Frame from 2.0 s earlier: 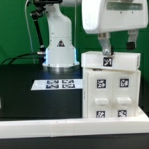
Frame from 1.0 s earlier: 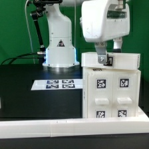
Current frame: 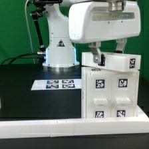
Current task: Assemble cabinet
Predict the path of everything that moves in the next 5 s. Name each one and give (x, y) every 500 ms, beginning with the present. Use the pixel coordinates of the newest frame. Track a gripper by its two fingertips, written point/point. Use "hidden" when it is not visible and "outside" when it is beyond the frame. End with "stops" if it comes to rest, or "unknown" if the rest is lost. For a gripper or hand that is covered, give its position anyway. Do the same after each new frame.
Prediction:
gripper: (102, 61)/(116, 58) (97, 61)/(121, 59) (99, 61)/(124, 59) (101, 60)/(125, 60) (104, 60)/(124, 60) (107, 60)/(119, 62) (113, 60)/(115, 62) (115, 60)/(113, 63) (116, 52)/(118, 54) (120, 44)/(122, 43) (115, 46)/(132, 42)

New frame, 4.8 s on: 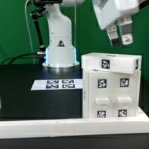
gripper: (119, 45)/(124, 43) (110, 49)/(139, 43) (105, 51)/(142, 43) (104, 52)/(142, 43) (104, 52)/(134, 45) (110, 54)/(127, 49) (105, 60)/(125, 54) (105, 65)/(124, 59) (107, 64)/(122, 60) (104, 64)/(124, 60) (99, 64)/(125, 62)

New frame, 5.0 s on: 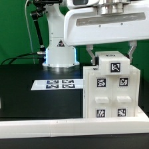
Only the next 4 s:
white cabinet top: (112, 62) (111, 63) (110, 63) (112, 63) (113, 63) (112, 63) (110, 62) (109, 63) (109, 63)
gripper: (99, 64)/(125, 62) (98, 64)/(123, 62) (98, 63)/(121, 62) (101, 62)/(116, 63) (104, 61)/(111, 63) (108, 60)/(106, 63) (109, 60)/(106, 63) (111, 55)/(110, 59) (119, 45)/(120, 45)

